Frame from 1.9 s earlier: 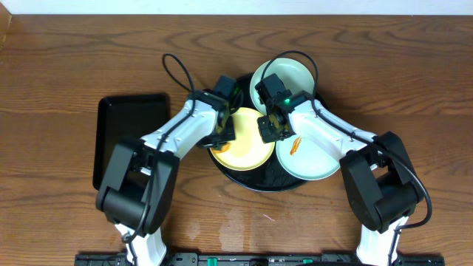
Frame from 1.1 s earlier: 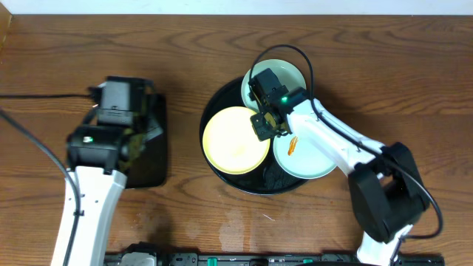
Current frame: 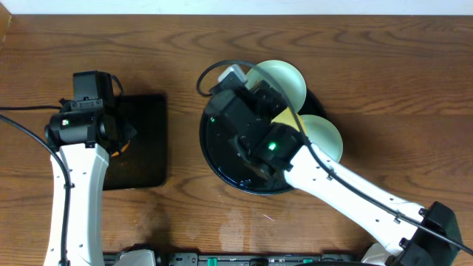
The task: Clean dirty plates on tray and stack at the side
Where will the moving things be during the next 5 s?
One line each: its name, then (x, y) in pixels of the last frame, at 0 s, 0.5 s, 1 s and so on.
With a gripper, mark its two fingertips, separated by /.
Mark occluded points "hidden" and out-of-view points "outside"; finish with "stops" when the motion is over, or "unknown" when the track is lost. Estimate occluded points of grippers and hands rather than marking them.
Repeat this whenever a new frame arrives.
yellow plate: (273, 124) (255, 156) (254, 158) (254, 158) (254, 158) (254, 158) (252, 156) (249, 154) (253, 136) (264, 101) (259, 88)
robot's right gripper: (264, 84)/(264, 84) (287, 105)/(305, 98) (278, 134)/(302, 134) (272, 152)/(295, 153) (271, 154)/(291, 156) (275, 157)/(288, 159) (275, 157)/(287, 158) (281, 159)/(281, 159) (280, 130)/(280, 130) (287, 83)/(287, 83) (267, 69)/(267, 69)

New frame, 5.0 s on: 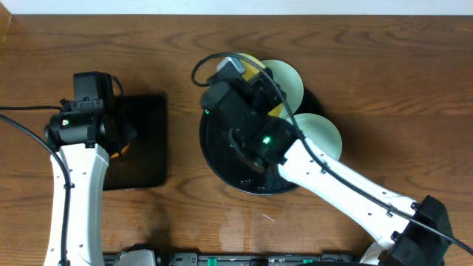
yellow plate: (259, 89) (262, 86) (291, 91) (360, 85) (400, 96) (390, 108) (387, 112) stops
pale green plate: (271, 90) (271, 90) (271, 90) (271, 90) (271, 90) (271, 90) (271, 90) (269, 91) (265, 92) (241, 110) (238, 128)
robot's right gripper: (267, 70)/(267, 70) (277, 72)/(277, 72) (313, 81)/(313, 81) (410, 88)/(410, 88) (429, 112)/(429, 112) (387, 100)/(408, 117) (299, 92)/(328, 94) (289, 86)/(310, 86) (288, 98)/(295, 98) (269, 116)/(272, 116) (264, 108)/(274, 106)

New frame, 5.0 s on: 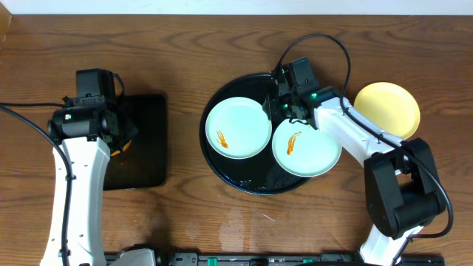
orange sponge: (120, 143) (120, 143) (120, 143) (133, 134) (179, 119) (232, 120) (243, 130) (226, 139) (223, 129) (228, 126) (223, 139)
robot's left gripper: (114, 139)/(115, 138) (114, 139)/(115, 138) (114, 139)/(115, 138) (123, 134)/(124, 133) (181, 118)/(183, 118) (232, 119)/(234, 119) (243, 133)/(245, 133) (217, 141)/(218, 141) (206, 127)/(208, 127) (231, 121)/(233, 121) (215, 141)/(216, 140)
robot's right gripper: (264, 108)/(274, 106) (260, 108)/(268, 104) (265, 111)/(265, 111) (267, 125)/(267, 125) stops

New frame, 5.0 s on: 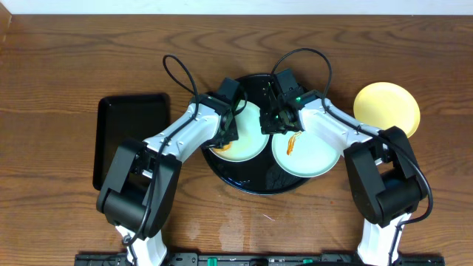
pale green plate: (236, 131) (236, 119) (236, 108) (259, 89) (263, 83) (281, 87) (313, 96) (385, 104) (390, 111) stops
robot's left gripper: (217, 140)/(218, 140) (190, 116)/(192, 116) (124, 130)/(126, 129) (110, 137)/(111, 136) stops
robot's right gripper: (267, 126)/(267, 126) (268, 127)/(268, 127) (266, 90)/(266, 90) (278, 72)/(278, 72) (280, 64)/(280, 64) (290, 81)/(290, 81) (344, 91)/(344, 91) (426, 113)/(426, 113) (420, 117)/(436, 128) (359, 122)/(380, 133) (331, 133)/(360, 140)

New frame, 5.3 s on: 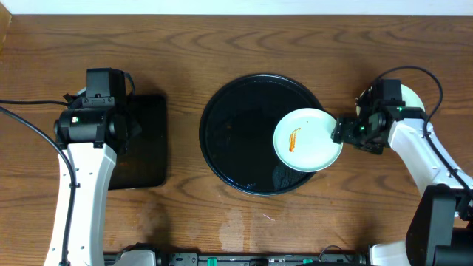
pale green plate: (308, 140) (308, 140) (308, 138) (289, 128) (271, 119) (262, 126) (259, 129) stops
orange sponge: hidden hidden hidden hidden (139, 131) (169, 120) (225, 114) (251, 113) (260, 123) (246, 128) (254, 116)
robot's left gripper: (112, 136)/(114, 135) (114, 135)/(115, 135) (114, 135)/(116, 134) (114, 136)/(116, 135) (126, 130)/(128, 129) (167, 122)/(168, 121) (231, 122)/(232, 122) (257, 114)/(259, 114) (260, 130)/(261, 129) (234, 132)/(236, 132) (252, 112)/(254, 112)
robot's right gripper: (333, 135)/(358, 143) (335, 137)/(347, 141) (335, 144)/(338, 145) (325, 127)/(325, 127) (301, 117)/(301, 117) (291, 126)/(291, 126) (289, 127)/(289, 127) stops

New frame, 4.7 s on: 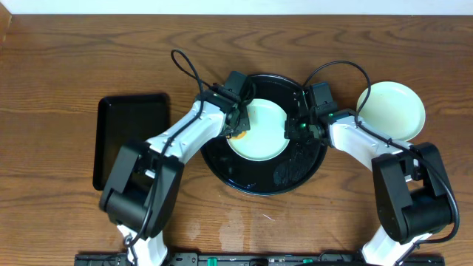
orange sponge: (237, 126) (265, 109) (250, 112) (235, 111) (216, 94) (234, 112) (251, 133) (235, 131) hidden (130, 142) (130, 142)
robot's left gripper: (233, 125)/(235, 125) (262, 113)/(263, 113) (262, 121)/(263, 121) (230, 115)/(231, 115) (200, 93)/(202, 92) (253, 121)/(254, 120) (241, 137)/(242, 137) (216, 122)/(218, 121) (151, 121)/(153, 120) (125, 138)/(127, 137) (125, 138)/(127, 137)
robot's right gripper: (288, 129)/(288, 129) (287, 128)/(287, 128) (287, 128)/(287, 128) (285, 130)/(285, 130) (285, 130)/(285, 130) (285, 130)/(285, 130) (285, 130)/(285, 130) (285, 130)/(285, 130) (291, 112)/(291, 112) (298, 106)/(304, 104) (291, 130)/(313, 130)

